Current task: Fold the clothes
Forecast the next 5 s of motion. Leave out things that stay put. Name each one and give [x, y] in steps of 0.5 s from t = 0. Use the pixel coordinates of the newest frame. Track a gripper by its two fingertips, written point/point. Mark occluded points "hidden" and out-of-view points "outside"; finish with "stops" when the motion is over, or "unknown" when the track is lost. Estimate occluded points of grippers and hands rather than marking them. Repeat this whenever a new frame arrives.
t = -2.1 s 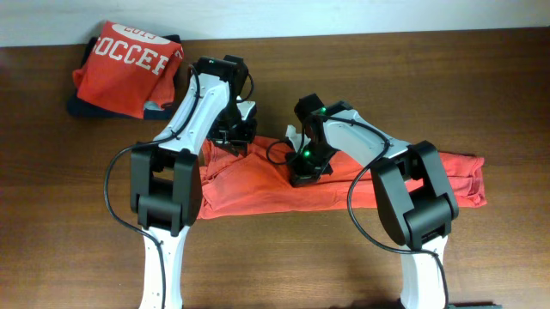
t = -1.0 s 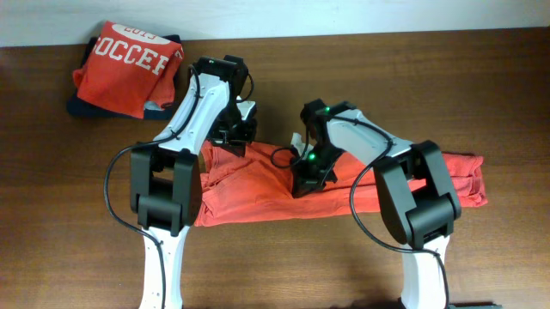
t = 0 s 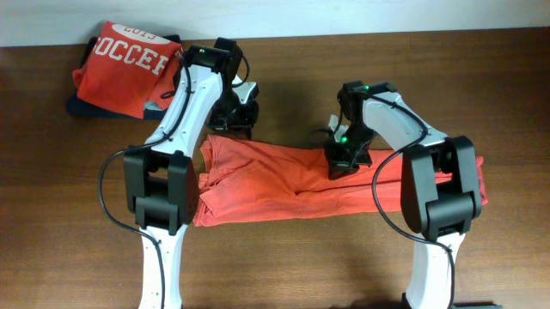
robot's left gripper: [249, 137]/[250, 137] [249, 137]/[250, 137] [249, 137]/[250, 137] [249, 137]/[250, 137] [259, 151]/[259, 151] [273, 184]/[273, 184] [268, 200]/[268, 200] [263, 198]/[263, 198] [259, 197]/[259, 197] stops
robot's right gripper: [329, 178]/[332, 179] [336, 190]/[338, 190] [337, 184]/[337, 184] [341, 203]/[342, 203] [342, 203]/[342, 203] [344, 202]/[344, 202] [351, 206]/[351, 206] [373, 205]/[374, 205] [404, 211]/[405, 211] [437, 217]/[437, 217] [466, 216]/[466, 216]

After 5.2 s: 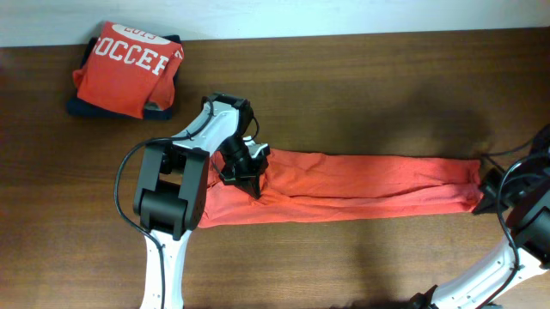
plain orange-red shirt: [328, 187] [328, 187] [328, 187] [327, 187] [326, 182] [333, 178] [337, 176] [334, 175] [328, 175] [322, 176] [323, 177]
robot's left gripper: [259, 197]/[259, 197] [259, 197]/[259, 197] [258, 197]/[260, 196] [258, 196]/[261, 196] [263, 178]/[267, 178] [256, 98]/[265, 98] [157, 87]/[167, 82] [126, 94]/[141, 87] [120, 92]/[136, 85] stops
robot's right gripper: [475, 211]/[475, 212] [490, 183]/[495, 187] [483, 173]/[505, 191] [454, 187]/[478, 200] [459, 187]/[460, 187] [477, 175]/[477, 175] [508, 160]/[508, 160] [463, 137]/[463, 137] [389, 147]/[390, 147] [354, 175]/[360, 174] [354, 161]/[372, 160]

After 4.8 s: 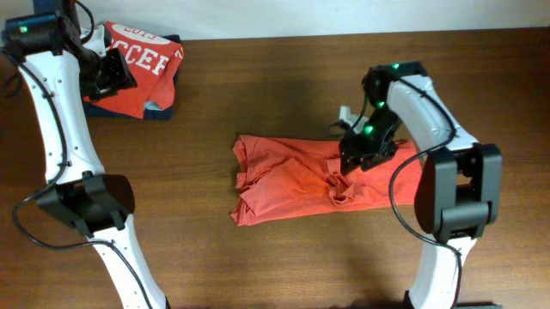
plain orange-red shirt: [322, 177] [323, 177] [323, 177] [323, 177] [323, 177] [323, 177] [323, 177] [323, 177] [323, 177] [325, 177] [353, 172]
robot's left gripper: [119, 93]/[136, 86] [119, 93]/[136, 86] [119, 95]/[137, 88] [119, 95]/[137, 88] [119, 96]/[137, 88] [119, 95]/[137, 88] [117, 97]/[139, 87] [117, 97]/[140, 87] [118, 99]/[141, 89] [126, 108]/[148, 98] [127, 109]/[149, 99]
robot's right gripper: [344, 172]/[363, 168] [353, 158]/[368, 157] [333, 170]/[336, 169] [325, 166]/[333, 165] [343, 171]/[345, 171] [340, 201]/[343, 201] [374, 147]/[380, 148] [418, 147]/[441, 152] [415, 158]/[436, 163] [402, 169]/[406, 170] [444, 152]/[444, 152]

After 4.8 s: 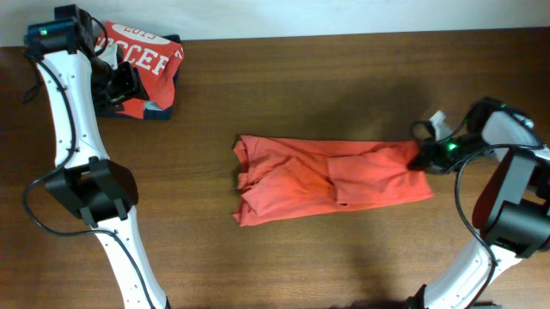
plain orange-red shirt: [326, 177] [393, 166] [385, 160] [356, 167] [352, 169] stops
robot's left gripper: [127, 109]/[149, 99] [127, 109]/[149, 99] [127, 109]/[149, 99] [127, 109]/[149, 99] [127, 109]/[149, 99] [157, 103]/[177, 97] [262, 101]/[262, 101] [312, 136]/[312, 136] [310, 149]/[310, 149] [331, 148]/[331, 148] [339, 168]/[339, 168]
robot's right gripper: [412, 166]/[413, 166] [474, 143]/[474, 143] [438, 119]/[439, 119] [358, 132]/[358, 131] [303, 168]/[318, 161] [309, 146]/[334, 139] [382, 119]/[413, 124] [413, 118]/[444, 128] stops

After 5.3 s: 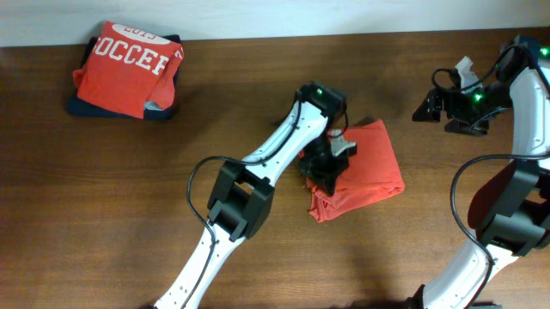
plain orange-red shirt: [351, 169] [351, 169] [351, 169] [351, 169] [351, 169] [351, 169] [351, 169] [351, 170] [347, 161] [328, 128] [292, 98]
robot's left gripper: [334, 193]/[334, 193] [325, 209]/[325, 209] [342, 171]/[342, 171] [308, 127]/[334, 140] [301, 127]/[326, 147] [300, 133]/[325, 155] [301, 135]/[325, 157] [316, 155]/[317, 155] [320, 135]/[323, 137] [307, 111]/[310, 114] [270, 81]/[273, 83]

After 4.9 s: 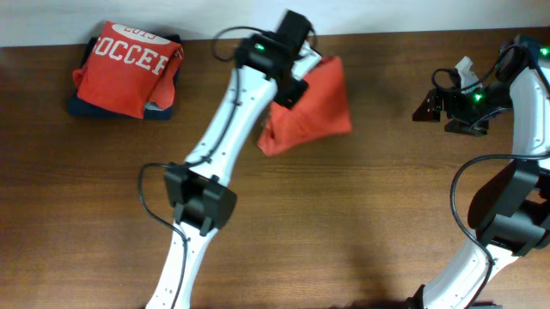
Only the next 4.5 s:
plain orange-red shirt: [308, 106] [229, 65] [155, 38] [133, 50] [128, 52] [125, 53] stops
robot's left gripper: [282, 89]/[285, 92] [219, 41]/[223, 43] [128, 28]/[133, 28] [97, 47]/[102, 46] [87, 69]/[98, 66] [52, 74]/[92, 57] [105, 57]/[105, 57] [131, 85]/[131, 85] [77, 56]/[77, 56] [93, 85]/[93, 85]

